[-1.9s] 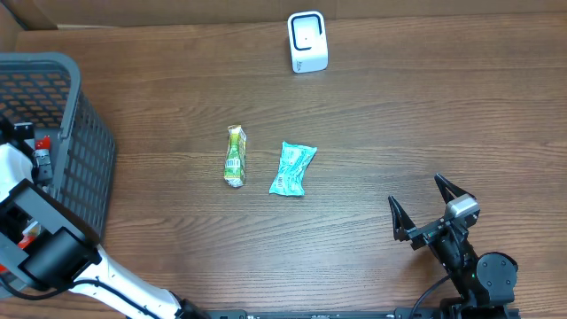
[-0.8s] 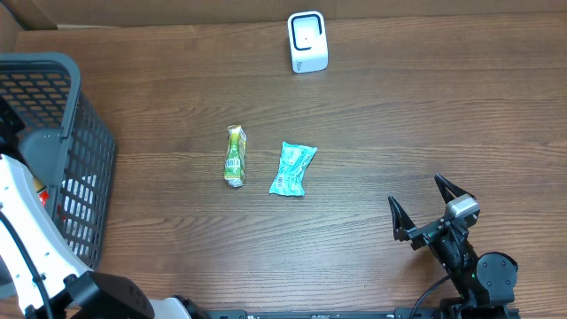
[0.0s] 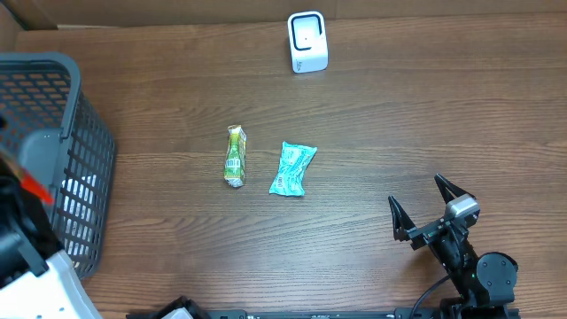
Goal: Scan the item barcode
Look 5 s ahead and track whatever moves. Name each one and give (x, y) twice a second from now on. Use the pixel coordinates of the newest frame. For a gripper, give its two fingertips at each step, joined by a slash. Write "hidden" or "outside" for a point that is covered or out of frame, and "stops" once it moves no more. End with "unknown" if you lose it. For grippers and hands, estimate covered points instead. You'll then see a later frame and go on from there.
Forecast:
red spaghetti packet: (11, 170) (146, 144) (184, 160) (207, 169) stops
white tube with gold cap: hidden hidden hidden hidden hidden hidden hidden hidden hidden (42, 165) (42, 102)
robot's left gripper: outside (137, 113)/(138, 112) (186, 134)/(190, 133) (157, 94)/(198, 86) outside/(1, 102) outside/(17, 171) (20, 218)/(58, 182) (57, 221)/(94, 195) (79, 213)/(80, 212) (35, 159)/(36, 159) (20, 92)/(20, 92)

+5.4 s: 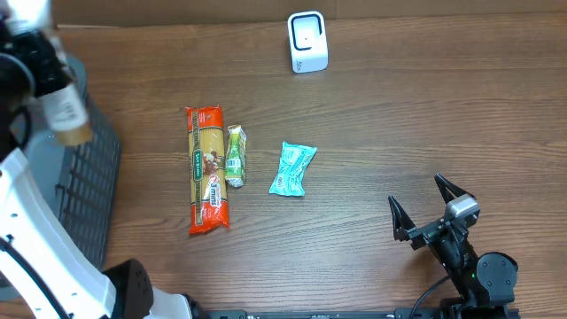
white tube with gold cap: (50, 67) (207, 71) (282, 94) (304, 120) (325, 145) stops
robot's left gripper: (47, 50)/(48, 50) (222, 56)/(222, 56) (330, 106)/(331, 106) (341, 125)/(344, 124) (324, 129)/(364, 119) (236, 73)/(287, 66) (144, 96)/(202, 83) stops

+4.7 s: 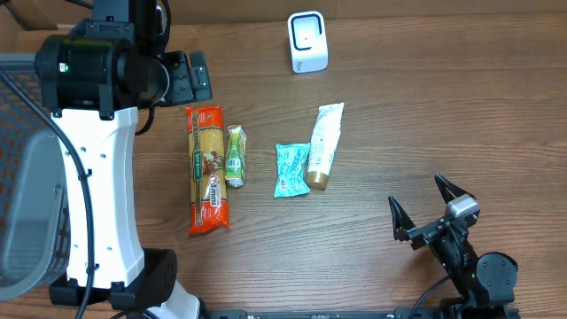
white tube with gold cap: (325, 145) (325, 145) (325, 145) (325, 145) (325, 145) (325, 145) (339, 152) (353, 168) (358, 177) stops
robot's right gripper: (389, 198)/(431, 177) (390, 197)/(432, 176) (392, 189)/(435, 168) (373, 132)/(409, 117) (313, 94)/(343, 82) (275, 119)/(301, 106) (294, 130)/(319, 124) (357, 156)/(388, 156) (335, 170)/(363, 163) (308, 203)/(332, 187) (303, 195)/(326, 178)

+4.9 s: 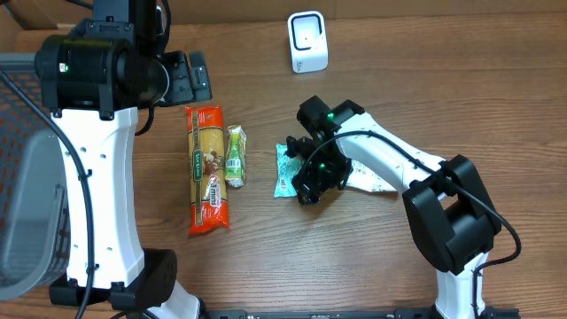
white tube with gold cap: (358, 177) (364, 165) (370, 153) (371, 149) (368, 150) (377, 152) (365, 156) (357, 159) (353, 162) stops
robot's right gripper: (303, 203)/(325, 185) (320, 161)/(351, 154) (345, 134)/(379, 134) (368, 167)/(400, 167) (361, 175)/(384, 170) (384, 176)/(385, 176) (370, 174)/(376, 172) (340, 176)/(370, 163) (359, 150)/(397, 143) (347, 177)/(377, 169) (346, 184)/(369, 178)

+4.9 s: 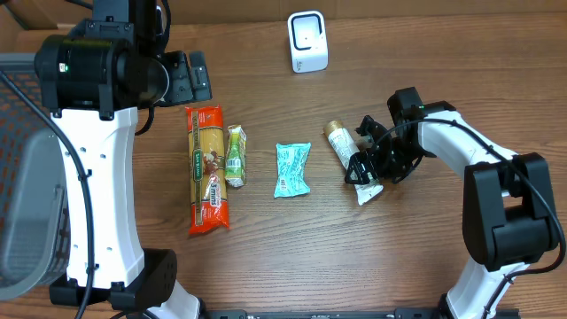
white tube with gold cap: (353, 162) (352, 164) (354, 154) (336, 101) (325, 73) (325, 49) (326, 44) (327, 38) (330, 35) (337, 36) (405, 82)
robot's right gripper: (346, 183)/(371, 177) (353, 184)/(359, 182) (353, 172)/(355, 172) (329, 117)/(330, 116) (329, 111)/(330, 110) (337, 53)/(339, 52) (341, 45)/(343, 44) (343, 55)/(345, 54) (348, 55)/(350, 53) (342, 72)/(343, 70) (415, 103)/(418, 104)

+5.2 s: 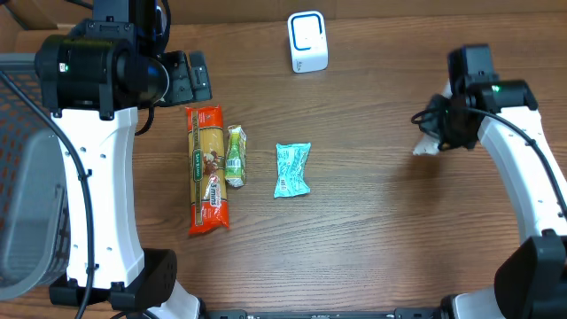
white tube with gold cap: (445, 113) (456, 144) (468, 174) stops
teal packet: (291, 170) (291, 170) (291, 170) (291, 170) (291, 170) (295, 169) (298, 169) (300, 168) (300, 168) (299, 163) (297, 157)
robot's right gripper: (432, 130)/(434, 131) (448, 164)/(450, 166) (428, 168)/(451, 188) (371, 115)/(398, 120) (289, 129)/(312, 122) (275, 165)/(288, 136) (282, 166)/(288, 143) (315, 137)/(316, 136) (314, 145)/(337, 144) (298, 164)/(317, 168) (302, 170)/(303, 171)

